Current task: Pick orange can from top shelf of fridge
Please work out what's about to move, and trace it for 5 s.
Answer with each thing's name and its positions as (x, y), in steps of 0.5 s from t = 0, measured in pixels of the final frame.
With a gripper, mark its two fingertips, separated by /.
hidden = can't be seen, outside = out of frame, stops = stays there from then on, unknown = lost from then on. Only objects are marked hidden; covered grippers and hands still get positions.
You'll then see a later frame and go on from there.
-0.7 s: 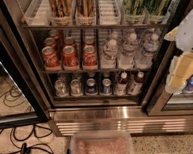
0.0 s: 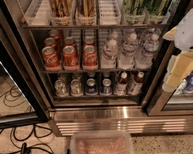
gripper: (166, 90)/(163, 37) (147, 80)/(148, 29) (138, 77)/(144, 27) (130, 75)/(143, 27) (113, 69)/(141, 28) (99, 51)/(135, 16) (92, 42)/(132, 10) (87, 37)/(126, 6) (78, 27)/(110, 0) (75, 21)/(102, 0) (72, 19)/(96, 0)

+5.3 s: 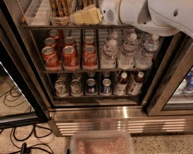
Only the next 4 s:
orange can: (86, 10) (86, 10) (86, 10) (85, 10) (85, 10) (83, 5) (81, 1) (87, 8) (90, 22)
gripper: (71, 18)/(93, 0) (71, 16)/(90, 0) (73, 12)/(86, 0) (75, 10)/(82, 2) (76, 10)/(81, 3) (74, 2)/(80, 1) (72, 0)/(78, 0) (79, 3)/(82, 0) (84, 23)/(85, 13)

